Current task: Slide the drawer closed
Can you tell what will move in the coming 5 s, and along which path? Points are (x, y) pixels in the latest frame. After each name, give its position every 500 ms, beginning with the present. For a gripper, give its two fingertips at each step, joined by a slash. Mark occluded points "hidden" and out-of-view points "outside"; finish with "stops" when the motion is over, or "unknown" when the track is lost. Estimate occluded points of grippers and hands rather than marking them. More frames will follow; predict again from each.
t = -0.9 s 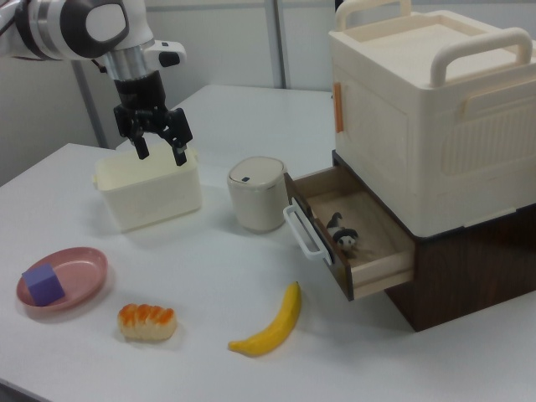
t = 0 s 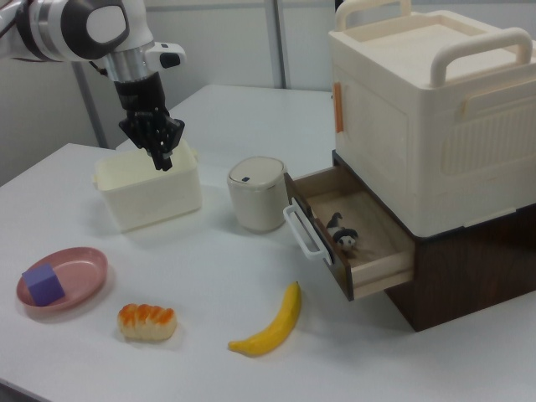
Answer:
wooden drawer with white handle: (362, 224) (362, 224) (362, 224) (362, 224) (367, 223) (390, 215) (414, 206) stops
gripper: (170, 170)/(163, 169) (168, 172)/(168, 172) (202, 180)/(202, 180) (248, 209)/(248, 209) (277, 243)/(277, 243) (321, 252)/(321, 252) (363, 249)/(362, 249) (363, 245)/(363, 245) (292, 209)/(292, 209) (201, 194)/(200, 194) (167, 171)/(153, 168)

